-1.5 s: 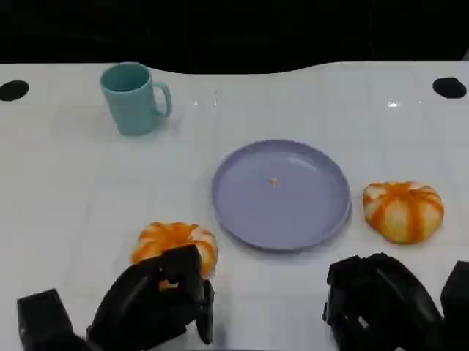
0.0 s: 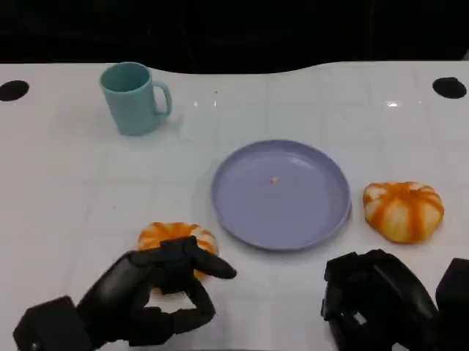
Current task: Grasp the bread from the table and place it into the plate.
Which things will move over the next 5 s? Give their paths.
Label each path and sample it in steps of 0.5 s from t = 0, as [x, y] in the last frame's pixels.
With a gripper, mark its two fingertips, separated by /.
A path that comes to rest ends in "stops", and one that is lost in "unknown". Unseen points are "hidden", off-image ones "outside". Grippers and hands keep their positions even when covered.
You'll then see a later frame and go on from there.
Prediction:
orange striped bread roll: [175, 255] [175, 255] [175, 255] [175, 255] [175, 255] [175, 255] [175, 253] [174, 241] [171, 231] [159, 230] [156, 220]
left gripper: [212, 312]/[235, 274] [204, 299]/[230, 251] [197, 286]/[224, 228] [189, 273]/[219, 205] [188, 277]/[213, 212] [187, 282]/[206, 218] [187, 284]/[201, 223] [190, 276]/[202, 223] [191, 267]/[200, 222] [182, 253]/[189, 221] [180, 242]/[188, 211]

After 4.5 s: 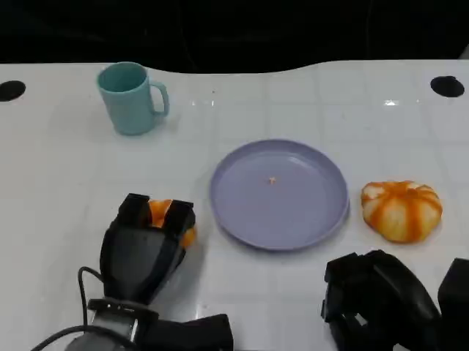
orange striped bread roll: [159, 230] [156, 220] [160, 193] [180, 169] [219, 168] [260, 173] [267, 186] [275, 205] stops
left gripper: [182, 253]/[189, 221] [180, 242]/[188, 211] [183, 219]/[191, 186] [200, 198]/[210, 164] [237, 195]/[247, 160] [276, 200]/[289, 165] [281, 217]/[301, 176] [284, 229]/[303, 159] [278, 235]/[295, 160] [262, 246]/[275, 178] [229, 264]/[237, 260]

